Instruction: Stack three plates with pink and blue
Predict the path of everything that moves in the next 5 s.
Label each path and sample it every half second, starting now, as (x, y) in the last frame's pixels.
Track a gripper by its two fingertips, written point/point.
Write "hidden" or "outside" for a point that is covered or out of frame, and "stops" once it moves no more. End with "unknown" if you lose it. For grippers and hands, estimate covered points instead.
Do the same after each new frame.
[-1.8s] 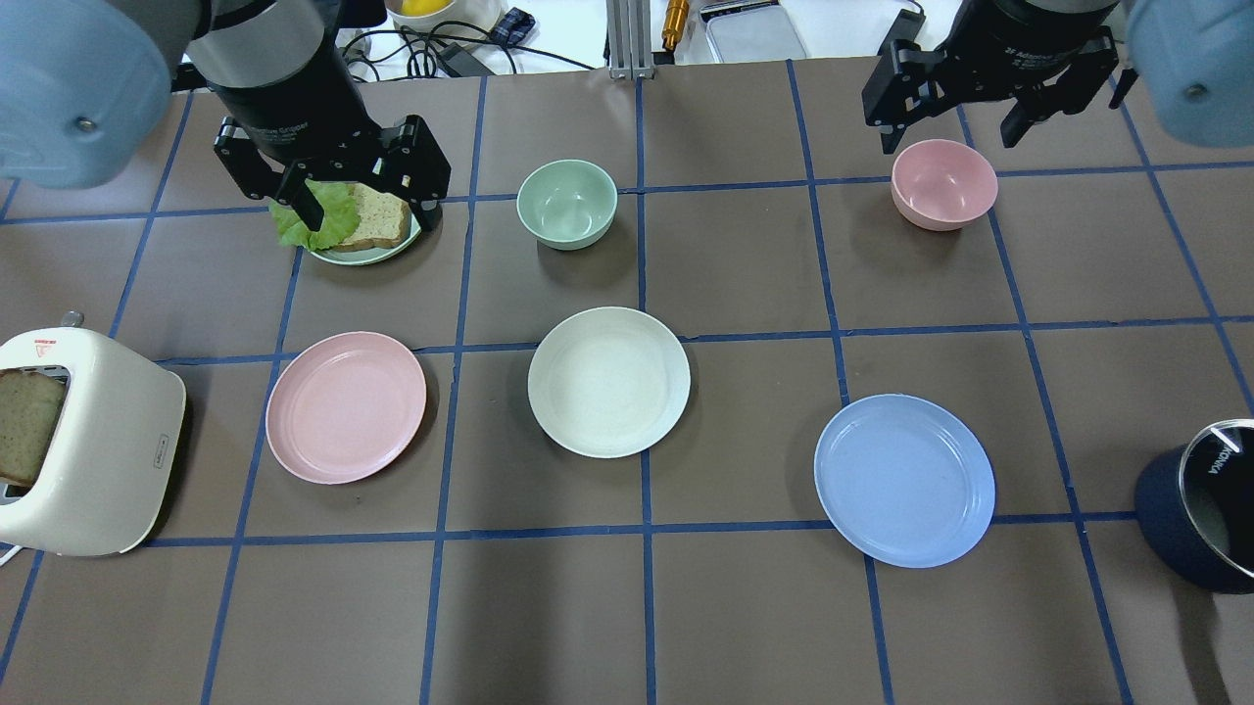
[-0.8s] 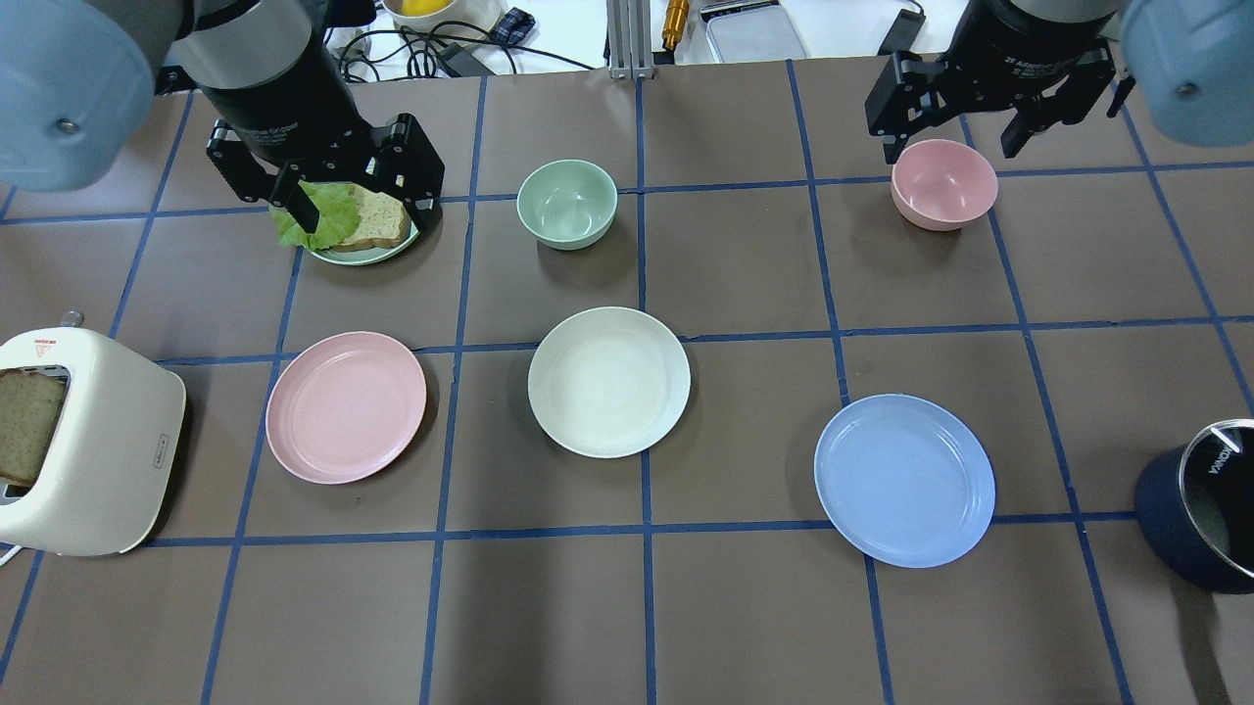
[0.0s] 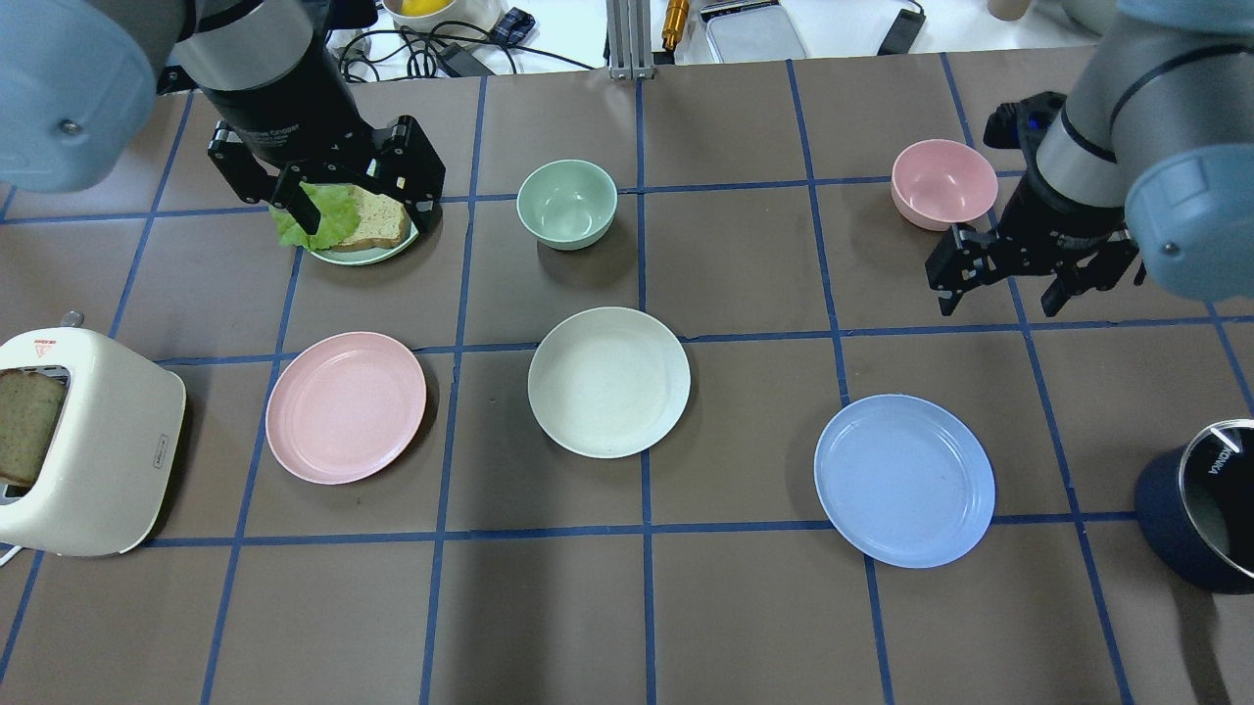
pink plate: (347, 405) (347, 405) (347, 405) (347, 405) (346, 403) (345, 400) (372, 378) (459, 350) (558, 364) (600, 378) (609, 382)
blue plate: (903, 480) (903, 480) (903, 480) (903, 480) (905, 477) (907, 472) (910, 458) (930, 418) (959, 362) (975, 328) (970, 309)
robot's left gripper: (320, 225)/(422, 223) (328, 233)/(427, 235) (368, 298)/(451, 301) (370, 369)/(442, 378) (396, 406)/(444, 413) (417, 404)/(428, 405) (448, 368)/(454, 368) (538, 327)/(543, 327) (645, 343)/(650, 344) (669, 364)/(674, 364) (648, 343)/(691, 346)
robot's right gripper: (946, 303)/(1041, 305) (958, 408)/(1041, 410) (955, 464)/(1033, 463) (950, 484)/(1025, 484) (974, 477)/(1003, 478) (980, 469)/(986, 470) (986, 447)/(992, 447) (1017, 403)/(1021, 404) (1053, 348)/(1057, 348) (1066, 320)/(1070, 320) (1073, 306)/(1077, 307)

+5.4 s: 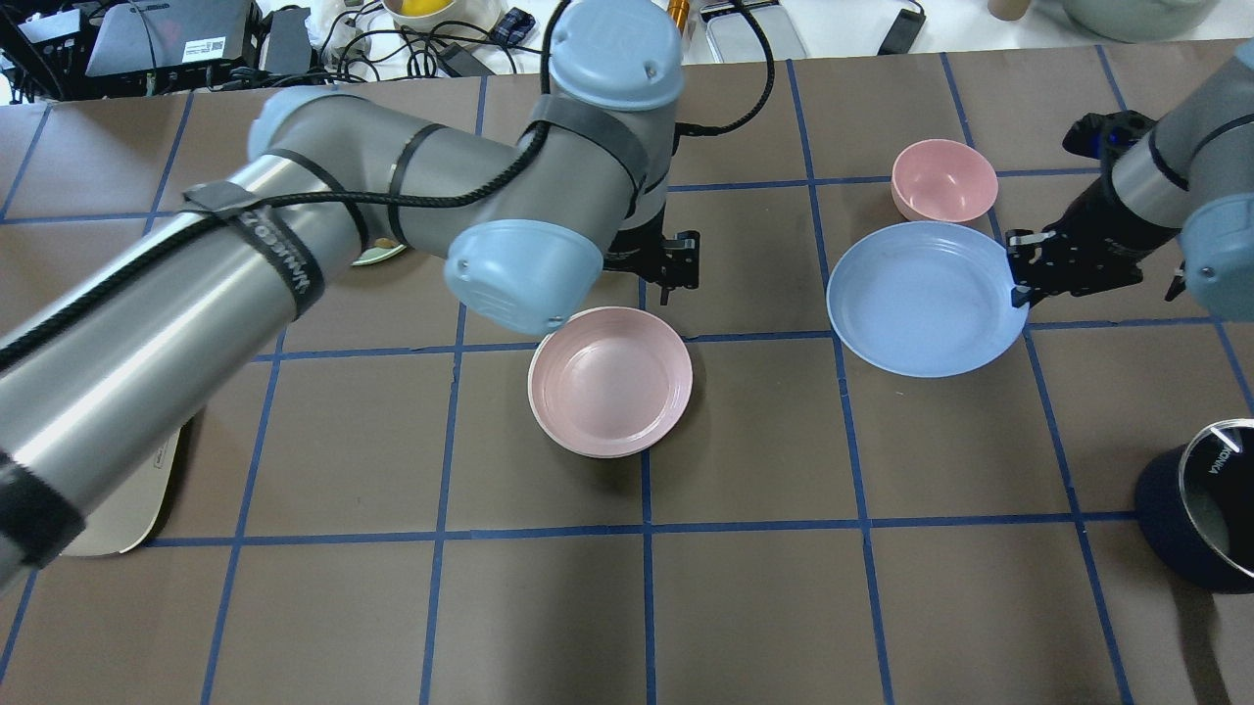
blue plate: (927, 298) (806, 301) (675, 318) (652, 334) (629, 350) (611, 366) stops
robot's left gripper: (589, 295)/(671, 299) (469, 258)/(563, 261) (364, 255)/(464, 248) (354, 254)/(454, 247) (353, 253)/(453, 245) (352, 251)/(452, 243) (351, 251)/(451, 243) (351, 251)/(451, 243) (347, 238)/(448, 229) (330, 228)/(432, 217) (312, 227)/(416, 220)
robot's right gripper: (1024, 302)/(1028, 303) (880, 305)/(884, 306) (759, 327)/(762, 329) (710, 355)/(714, 356) (692, 368)/(696, 369) (688, 371)/(692, 372) (678, 307)/(733, 323) (777, 185)/(861, 192) (896, 120)/(994, 119) (911, 141)/(1021, 144) (908, 174)/(1020, 178)

